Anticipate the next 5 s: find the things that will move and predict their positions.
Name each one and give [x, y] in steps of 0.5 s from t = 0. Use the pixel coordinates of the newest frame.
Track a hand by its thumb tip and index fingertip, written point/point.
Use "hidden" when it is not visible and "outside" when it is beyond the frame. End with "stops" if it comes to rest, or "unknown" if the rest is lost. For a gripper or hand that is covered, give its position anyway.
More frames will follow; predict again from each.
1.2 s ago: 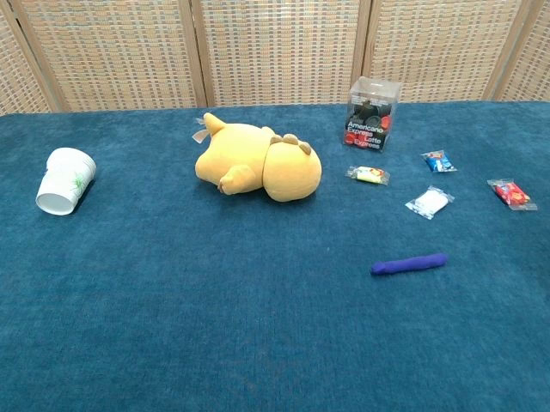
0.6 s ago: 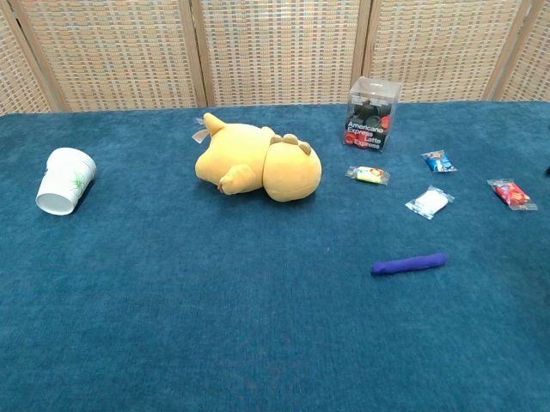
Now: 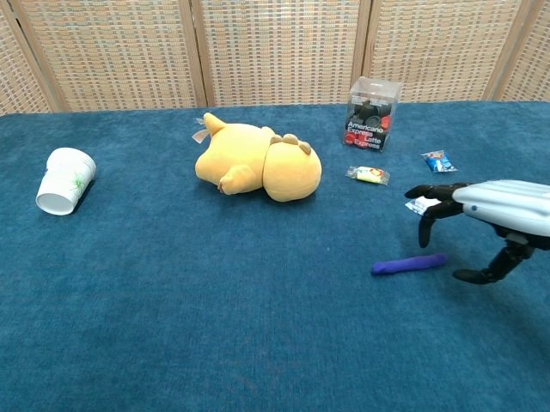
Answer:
purple clay stick: [409, 264] [409, 264] [410, 264] [404, 259] [382, 242] [330, 187] [274, 147] [254, 137] [258, 142] [260, 147] [262, 149]
left robot hand: outside outside outside outside outside outside [116, 139]/[156, 77] [176, 145]/[207, 93] [224, 147]/[245, 109] [235, 148]/[249, 121] [243, 155]/[255, 131]
right robot hand: [455, 275]/[424, 245] [428, 272]/[406, 252] [412, 273]/[400, 258] [406, 265]/[397, 253] [386, 245]/[379, 236] [336, 188]/[330, 179] [280, 147]/[275, 139] [260, 136]/[255, 129] [264, 142]/[260, 134] [266, 147]/[262, 139] [268, 148]/[263, 141]

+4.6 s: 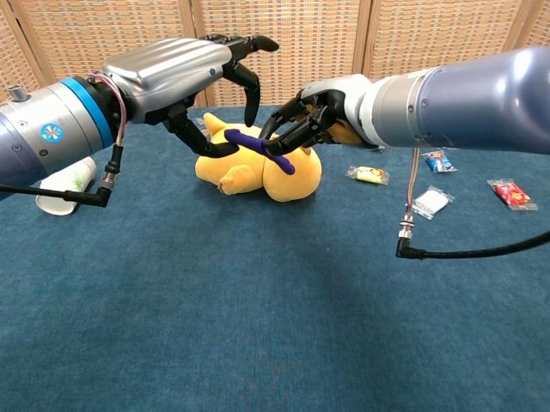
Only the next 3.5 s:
purple clay stick: [260, 148] [262, 149] [265, 150] [265, 152] [266, 154] [271, 142] [294, 147] [324, 171]
left robot hand: [236, 148]/[249, 124] [245, 156]/[256, 133] [249, 150]/[257, 134] [251, 146]/[256, 134] [251, 140]/[255, 130] [243, 108]/[247, 96] [235, 78]/[239, 65] outside
right robot hand: [266, 148]/[262, 140] [268, 148]/[264, 141] [269, 149]/[265, 141] [270, 152]/[266, 143] [275, 156]/[270, 146] [289, 159]/[284, 150] [312, 160]/[307, 152] [333, 158]/[324, 152]

